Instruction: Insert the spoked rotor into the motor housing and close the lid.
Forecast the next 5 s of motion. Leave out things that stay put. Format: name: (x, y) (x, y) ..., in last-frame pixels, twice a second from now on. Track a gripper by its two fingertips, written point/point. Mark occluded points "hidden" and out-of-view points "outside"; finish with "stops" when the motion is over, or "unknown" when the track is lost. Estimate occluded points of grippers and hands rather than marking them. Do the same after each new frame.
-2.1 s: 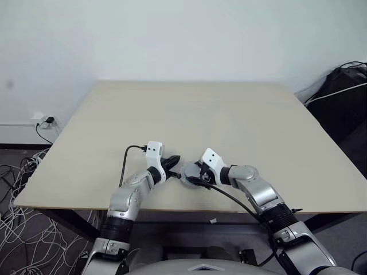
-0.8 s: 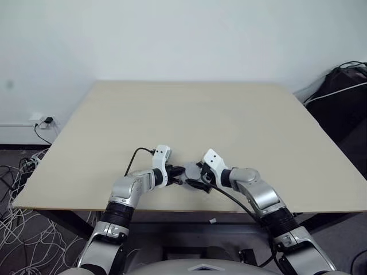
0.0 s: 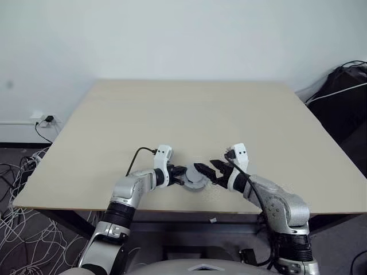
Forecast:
round grey motor housing with lid: (195, 178) (195, 178) (195, 178) (193, 178) (189, 175) (188, 176) (187, 176) (187, 176) (187, 176) (185, 166) (183, 157)
left gripper: (187, 168)/(185, 184) (187, 168)/(185, 184) (187, 168)/(185, 184) (185, 168)/(184, 184) (181, 167)/(179, 182) (180, 167)/(179, 182) (179, 166)/(179, 182) (180, 166)/(179, 182) (183, 166)/(181, 183) (170, 164)/(168, 178) (157, 161)/(155, 172)
right gripper: (194, 164)/(210, 160) (198, 174)/(201, 178) (193, 176)/(197, 183) (194, 171)/(202, 182) (190, 167)/(198, 180) (189, 170)/(196, 181) (188, 173)/(194, 182) (188, 175)/(193, 183) (188, 174)/(193, 183) (188, 164)/(192, 173) (187, 154)/(191, 163)

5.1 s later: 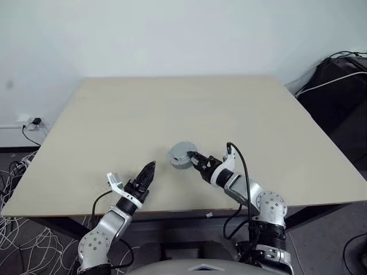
round grey motor housing with lid: (183, 155) (172, 156) (161, 162) (158, 164) (154, 164) (146, 159) (137, 152) (138, 145) (143, 144) (143, 146) (141, 149)
left gripper: (155, 161)/(153, 171) (156, 159)/(157, 172) (157, 158)/(159, 174) (157, 158)/(158, 174) (154, 158)/(154, 173) (146, 154)/(146, 168) (137, 146)/(138, 158) (138, 139)/(138, 150) (144, 137)/(144, 148) (142, 143)/(140, 153) (138, 155)/(133, 162)
right gripper: (187, 152)/(190, 162) (177, 153)/(181, 164) (166, 159)/(171, 170) (163, 161)/(168, 172) (164, 162)/(170, 170) (169, 166)/(178, 166) (175, 172)/(190, 162) (180, 174)/(198, 160) (183, 176)/(201, 163) (183, 177)/(201, 164) (182, 178)/(199, 165)

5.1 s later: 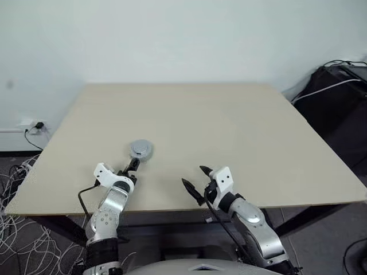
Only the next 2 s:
left gripper: (136, 158)/(131, 164) (155, 169)/(138, 176) (151, 162)/(129, 163) stops
right gripper: (182, 178)/(199, 166) (193, 174)/(213, 164) (210, 169)/(233, 165) (215, 166)/(239, 164) (218, 165)/(243, 164)

